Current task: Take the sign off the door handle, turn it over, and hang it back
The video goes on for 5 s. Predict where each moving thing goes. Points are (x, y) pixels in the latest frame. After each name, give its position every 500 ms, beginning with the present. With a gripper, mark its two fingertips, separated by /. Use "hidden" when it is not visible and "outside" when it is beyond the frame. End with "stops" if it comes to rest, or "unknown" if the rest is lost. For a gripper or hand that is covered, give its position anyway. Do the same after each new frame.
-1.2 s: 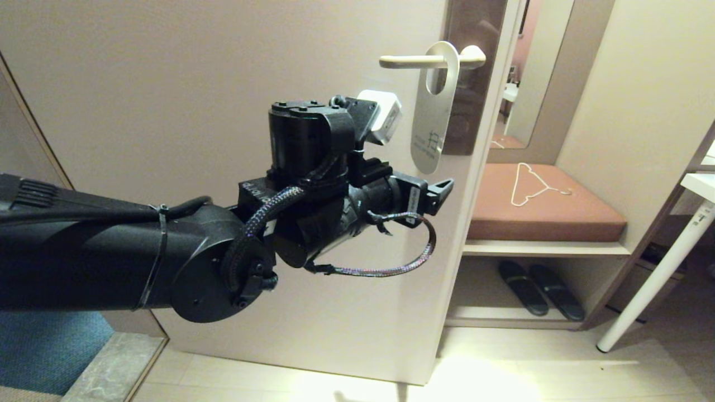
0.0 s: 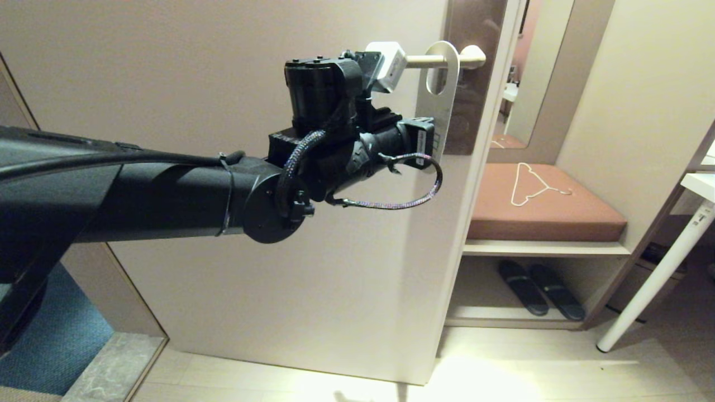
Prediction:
white door hanger sign: (433, 107) (454, 105) (471, 106) stops
robot's left gripper: (429, 124)/(430, 124) (445, 121)/(446, 121) (477, 128)/(478, 129) (489, 125)/(490, 125) (462, 129)/(464, 129) (477, 131)/(478, 132) (479, 125)/(480, 126) (480, 132)/(481, 132) (477, 138)/(478, 139) (483, 122)/(484, 122) (475, 136)/(476, 136)

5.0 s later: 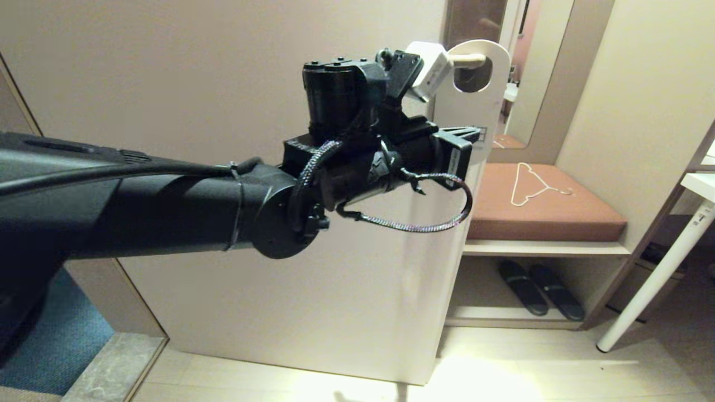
robot's left gripper: (475, 136)/(476, 136) (389, 198)/(390, 199) (189, 203)/(190, 204) (76, 265)/(78, 265) (28, 375)/(30, 376) outside outside outside outside stops

